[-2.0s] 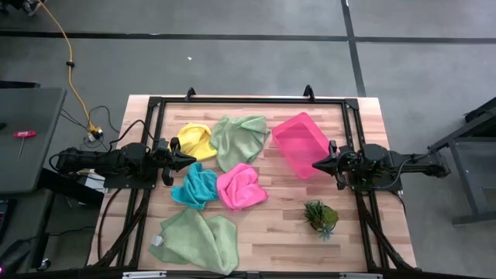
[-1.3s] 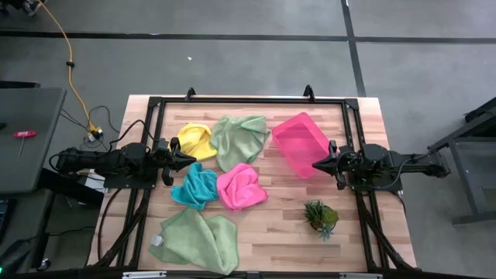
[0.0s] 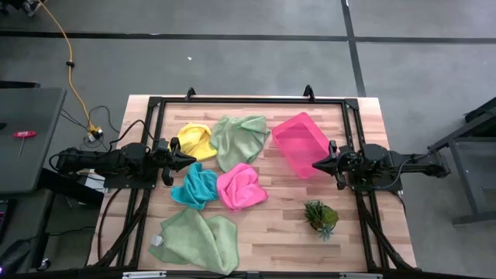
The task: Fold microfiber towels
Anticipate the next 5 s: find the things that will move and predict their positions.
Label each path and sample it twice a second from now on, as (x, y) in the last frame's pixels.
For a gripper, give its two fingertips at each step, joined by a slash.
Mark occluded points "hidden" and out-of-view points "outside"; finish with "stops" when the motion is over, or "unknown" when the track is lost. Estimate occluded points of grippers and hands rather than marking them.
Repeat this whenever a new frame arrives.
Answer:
robot's left gripper: (197, 160)/(197, 161) (196, 159)/(196, 159) (190, 138)/(190, 138) (217, 140)/(217, 140) (226, 137)/(226, 137) (236, 129)/(237, 130) (243, 123)/(244, 132) (246, 119)/(246, 127) (243, 119)/(243, 120) (242, 96)/(242, 96) (227, 125)/(227, 125)
robot's right gripper: (312, 165)/(312, 165) (312, 165)/(312, 165) (312, 165)/(312, 165) (312, 164)/(312, 164) (321, 131)/(321, 131) (310, 130)/(310, 130) (303, 130)/(304, 127) (303, 128)/(305, 125) (304, 127)/(306, 124) (299, 126)/(301, 123) (280, 144)/(282, 140)

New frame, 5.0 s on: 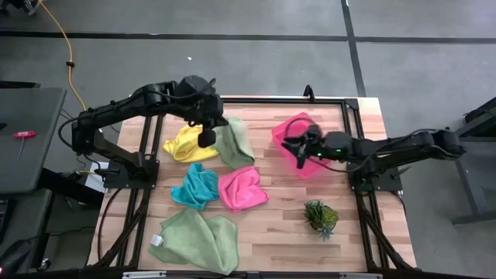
light green microfiber towel: (232, 141) (231, 142) (230, 142) (230, 142) (230, 142) (231, 133) (229, 111) (226, 99) (226, 110) (228, 136) (229, 147)
robot's left gripper: (227, 125)/(227, 125) (216, 135)/(216, 135) (212, 143)/(212, 143) (212, 143)/(212, 143) (212, 143)/(212, 143) (205, 110)/(205, 110) (184, 66)/(184, 66) (175, 58)/(175, 58) (183, 113)/(183, 113) (176, 167)/(176, 167) (179, 172)/(179, 172)
robot's right gripper: (280, 144)/(282, 140) (260, 160)/(262, 155) (251, 165)/(253, 159) (252, 161)/(254, 155) (255, 157)/(255, 156) (265, 118)/(265, 118) (271, 82)/(271, 82) (272, 71)/(272, 71) (269, 119)/(269, 119) (271, 160)/(271, 160) (270, 156)/(270, 156)

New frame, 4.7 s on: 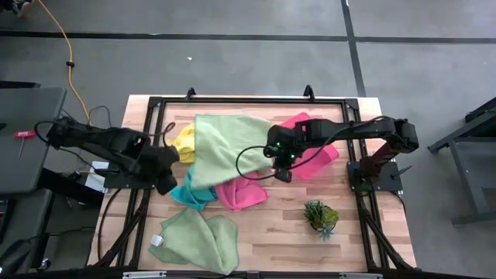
robot's left gripper: (173, 180)/(173, 180) (183, 169)/(184, 169) (200, 178)/(200, 187) (201, 187)/(201, 197) (201, 184)/(202, 193) (198, 180)/(199, 188) (193, 181)/(193, 190) (195, 190)/(195, 199) (195, 191)/(194, 200) (195, 193)/(195, 195) (196, 187)/(196, 187)
robot's right gripper: (274, 168)/(274, 168) (270, 155)/(270, 155) stops

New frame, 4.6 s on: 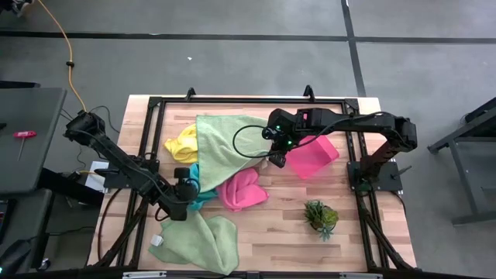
light green microfiber towel: (229, 148) (230, 143) (231, 138) (232, 134) stops
robot's left gripper: (195, 194)/(195, 195) (196, 180)/(196, 180) (190, 139)/(190, 139) (194, 120)/(194, 120) (191, 109)/(191, 109) (191, 110)/(191, 110) (189, 110)/(189, 110) (190, 110)/(191, 112) (184, 99)/(188, 104) (179, 125)/(181, 127) (181, 135)/(181, 135)
robot's right gripper: (269, 154)/(269, 154) (270, 153)/(270, 153) (270, 138)/(270, 138) (276, 120)/(276, 120) (272, 118)/(272, 118) (275, 116)/(275, 116) (273, 116)/(273, 116) (275, 117)/(275, 117) (273, 107)/(280, 102) (277, 118)/(284, 111) (270, 118)/(276, 112)

